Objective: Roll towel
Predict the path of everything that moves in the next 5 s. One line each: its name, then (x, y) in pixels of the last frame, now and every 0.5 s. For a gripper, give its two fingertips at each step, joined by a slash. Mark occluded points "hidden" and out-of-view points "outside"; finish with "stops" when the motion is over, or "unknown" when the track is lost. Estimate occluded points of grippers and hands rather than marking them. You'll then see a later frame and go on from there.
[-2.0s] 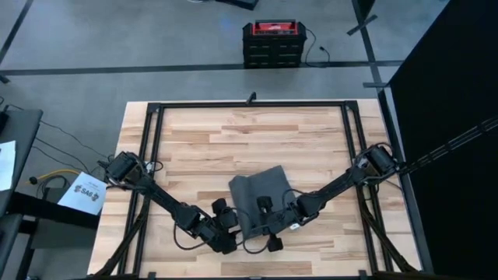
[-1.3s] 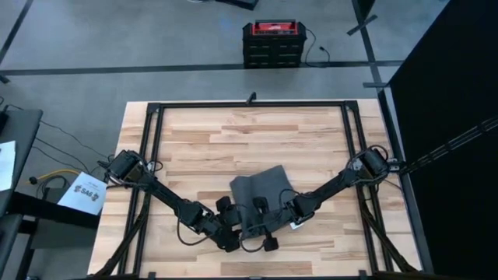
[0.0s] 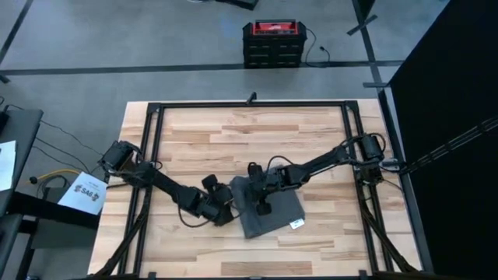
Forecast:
left gripper: (236, 200)/(234, 203) (237, 199)/(235, 202) (235, 199)/(234, 202) (235, 198)/(233, 201) (235, 195)/(233, 198) (235, 191)/(234, 194) stops
right gripper: (244, 187)/(246, 197) (244, 187)/(246, 194) (242, 186)/(244, 191) (239, 180)/(242, 185) (239, 176)/(243, 182) (237, 180)/(240, 185) (236, 182)/(240, 186) (238, 180)/(241, 185) (239, 184)/(242, 189) (239, 194)/(243, 199) (240, 199)/(243, 204)

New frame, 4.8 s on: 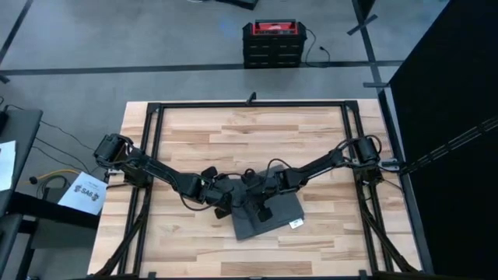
dark grey towel: (261, 201) (261, 200) (261, 199) (262, 198) (265, 191) (268, 187) (262, 184) (255, 178) (255, 178) (249, 189) (244, 200)
left gripper: (236, 189)/(235, 192) (238, 188)/(237, 191) (239, 187)/(238, 190) (234, 188)/(233, 191) (234, 192)/(233, 195) (245, 184)/(244, 187) (242, 199)/(241, 202) (247, 196)/(247, 199) (250, 166)/(248, 170) (242, 177)/(241, 180) (235, 188)/(234, 191)
right gripper: (240, 201)/(243, 205) (240, 197)/(243, 201) (245, 196)/(248, 201) (262, 203)/(264, 208) (264, 194)/(266, 199) (277, 186)/(281, 201) (273, 163)/(275, 180) (268, 171)/(269, 183) (244, 206)/(246, 211) (256, 203)/(257, 209) (269, 201)/(268, 207)

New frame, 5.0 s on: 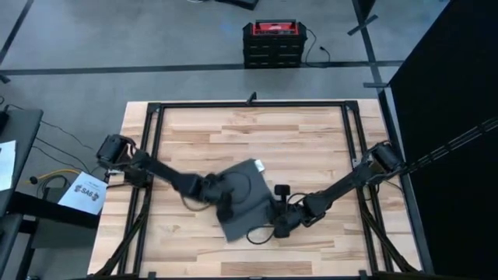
dark grey towel: (244, 200) (233, 210) (233, 210) (234, 212) (230, 222) (230, 223) (234, 218) stops
left gripper: (235, 188)/(234, 191) (226, 187)/(225, 190) (230, 182)/(229, 185) (226, 183)/(225, 186) (219, 190)/(219, 193) (212, 194)/(213, 197) (208, 201)/(210, 204) (225, 214)/(226, 217) (249, 218)/(249, 221) (261, 214)/(261, 217) (264, 207)/(263, 210)
right gripper: (269, 201)/(268, 207) (265, 222)/(266, 225) (255, 223)/(257, 226) (261, 222)/(263, 225) (261, 240)/(262, 243) (259, 229)/(260, 233) (269, 203)/(269, 209) (275, 205)/(273, 216) (279, 224)/(279, 229) (276, 230)/(278, 233) (273, 227)/(274, 230)

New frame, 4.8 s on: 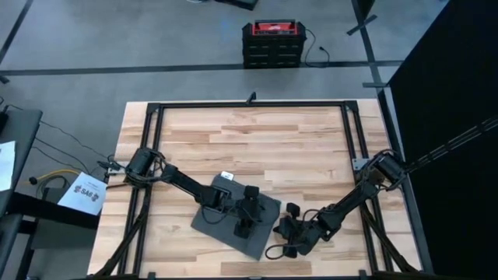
right gripper: (272, 229)/(274, 232) (273, 225)/(274, 228) (274, 221)/(275, 224) (275, 211)/(275, 217) (272, 199)/(270, 212) (272, 196)/(271, 212) (273, 197)/(272, 212) (269, 195)/(268, 210) (271, 195)/(270, 207) (274, 195)/(273, 205) (279, 198)/(278, 211)

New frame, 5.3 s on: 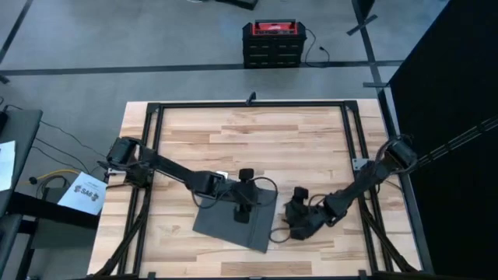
dark grey towel: (236, 214) (236, 213) (235, 213) (233, 213) (230, 210) (228, 208) (226, 207) (226, 207) (237, 208) (241, 204) (257, 203)
left gripper: (261, 201)/(260, 204) (257, 213)/(256, 216) (258, 215)/(257, 219) (257, 215)/(256, 218) (253, 212)/(252, 215) (249, 209)/(249, 212) (248, 207)/(247, 210) (249, 203)/(248, 206) (262, 201)/(261, 204) (266, 196)/(265, 199) (281, 197)/(280, 200)
right gripper: (283, 205)/(282, 220) (274, 213)/(273, 228) (271, 212)/(270, 227) (266, 209)/(264, 225) (261, 204)/(260, 220) (257, 199)/(257, 216) (256, 196)/(256, 213) (256, 194)/(257, 211) (269, 198)/(270, 212) (290, 198)/(293, 210) (287, 197)/(288, 212)

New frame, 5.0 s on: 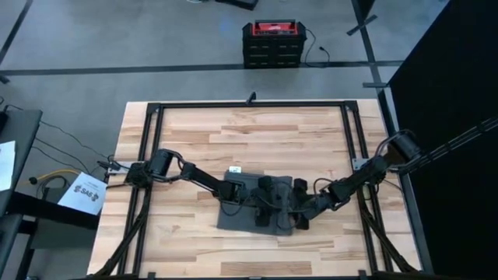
dark grey towel: (257, 203) (255, 202) (253, 202) (257, 199) (259, 199) (259, 200) (257, 199) (254, 199) (250, 198) stops
left gripper: (281, 197)/(280, 200) (277, 195)/(277, 198) (274, 194)/(273, 197) (277, 193)/(276, 196) (278, 193)/(277, 196) (278, 193)/(277, 196) (277, 192)/(276, 196) (275, 192)/(275, 195) (272, 195)/(271, 198) (265, 201)/(263, 204) (265, 201)/(263, 204)
right gripper: (287, 197)/(288, 212) (286, 195)/(286, 209) (284, 193)/(285, 207) (284, 190)/(285, 205) (290, 188)/(291, 203) (293, 192)/(294, 207) (289, 191)/(290, 206) (286, 191)/(286, 205) (281, 188)/(282, 202) (277, 186)/(278, 201) (275, 184)/(276, 199)

